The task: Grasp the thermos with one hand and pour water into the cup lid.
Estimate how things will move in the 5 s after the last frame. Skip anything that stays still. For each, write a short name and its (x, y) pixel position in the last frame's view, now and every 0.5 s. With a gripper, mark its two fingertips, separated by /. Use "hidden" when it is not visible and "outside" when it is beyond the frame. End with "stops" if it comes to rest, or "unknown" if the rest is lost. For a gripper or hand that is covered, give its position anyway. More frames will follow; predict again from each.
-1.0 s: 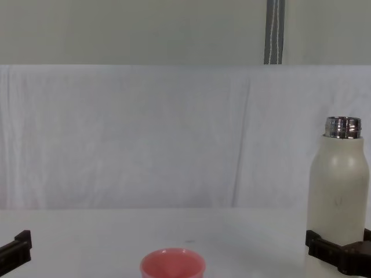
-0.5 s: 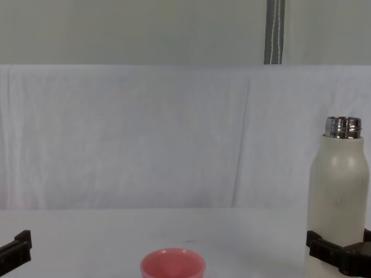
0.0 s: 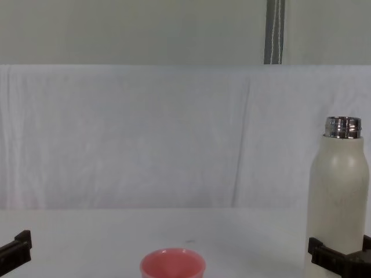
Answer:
right gripper: (313, 245)/(366, 242) (318, 255)/(368, 251) (323, 263)/(370, 258) (332, 261)/(370, 255) (340, 259)/(370, 251) (344, 246)/(370, 235) (339, 240)/(370, 227) (334, 243)/(370, 229) (320, 239)/(370, 223) (305, 248)/(359, 232) (306, 256)/(359, 242)

